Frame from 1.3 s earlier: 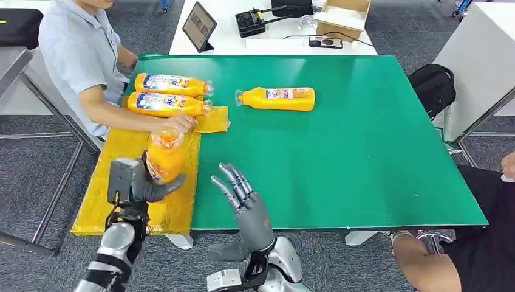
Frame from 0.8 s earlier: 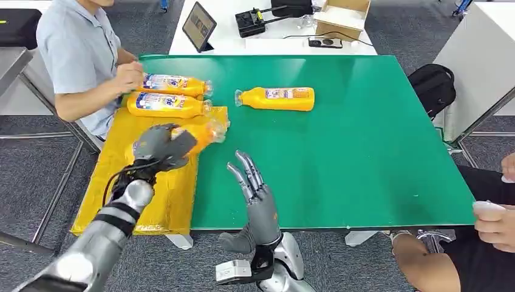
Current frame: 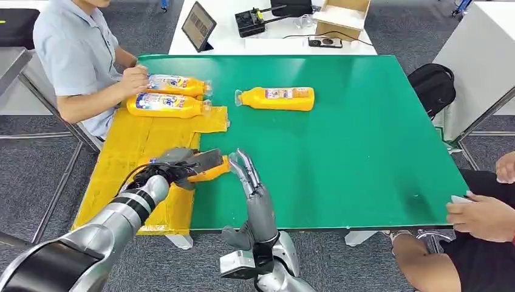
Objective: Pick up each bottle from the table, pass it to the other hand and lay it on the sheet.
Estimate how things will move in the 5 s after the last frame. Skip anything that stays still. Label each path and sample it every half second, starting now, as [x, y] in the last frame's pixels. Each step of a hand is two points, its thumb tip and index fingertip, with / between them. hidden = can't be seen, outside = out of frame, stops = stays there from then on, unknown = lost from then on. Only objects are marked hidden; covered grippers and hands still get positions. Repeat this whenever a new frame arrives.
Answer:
orange juice bottle: [190, 169] [193, 173] [192, 173] [175, 172] [159, 171] [154, 124] [153, 119] stops
orange juice bottle: [276, 98] [276, 98] [285, 105] [286, 144] [288, 182] [286, 177] [286, 179] [286, 173] [265, 168] [260, 150] [303, 120]
left robot hand: [193, 189]/[196, 152] [206, 189]/[203, 150] [224, 143]/[199, 100] [182, 163]/[148, 133] [140, 183]/[97, 165] [145, 181]/[102, 163] [146, 180]/[103, 162] [160, 189]/[130, 168] [158, 196]/[132, 176] [161, 199]/[137, 180] [200, 196]/[179, 177]
right robot hand: [223, 231]/[229, 160] [221, 234]/[227, 165] [204, 248]/[216, 171] [245, 227]/[256, 166] [286, 206]/[295, 161] [296, 196]/[306, 151] [296, 196]/[304, 155] [297, 189]/[306, 150] [283, 189]/[286, 155] [273, 180]/[281, 149] [293, 157]/[319, 128]
human hand on the left: [144, 69]/[149, 76] [193, 65]/[201, 61] [244, 114]/[260, 107] [218, 148]/[242, 144] [193, 181]/[224, 181] [178, 133]/[200, 131] [175, 127]/[202, 126] [125, 53]/[137, 56] outside outside outside
human hand, nearer on the right: [468, 195]/[447, 207] [495, 181]/[484, 186] outside outside outside outside outside outside outside outside outside
human hand, farther on the right: [502, 176]/[497, 168] [505, 174]/[498, 168] outside outside [492, 125]/[476, 111] [480, 136]/[464, 123] [485, 133]/[471, 121] [488, 130]/[475, 118] [496, 121]/[485, 112] [502, 115]/[492, 108] [513, 126]/[510, 116]

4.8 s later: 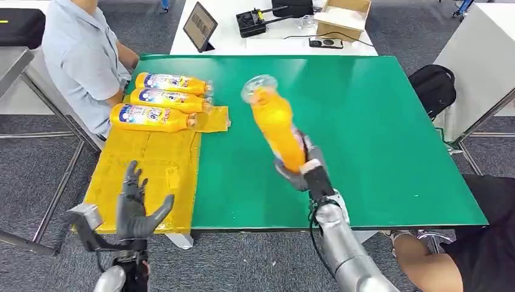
orange juice bottle: [277, 126] [252, 133] [215, 156] [210, 178] [208, 186] [206, 192] [202, 193] [192, 179] [179, 161] [160, 144] [159, 142]
left robot hand: [171, 195]/[146, 179] [193, 206]/[173, 178] [202, 211]/[180, 174] [222, 209]/[196, 167] [225, 215]/[199, 164] [231, 215]/[208, 161] [226, 212]/[210, 169] [212, 198]/[191, 165] [196, 181]/[170, 155] [178, 165]/[168, 129] [176, 164]/[174, 123]
right robot hand: [277, 162]/[295, 133] [253, 168]/[273, 132] [226, 190]/[238, 146] [224, 212]/[232, 164] [224, 221]/[224, 173] [227, 224]/[223, 176] [219, 229]/[213, 171] [218, 233]/[222, 165] [223, 233]/[238, 158] [247, 222]/[261, 147] [258, 216]/[271, 141]

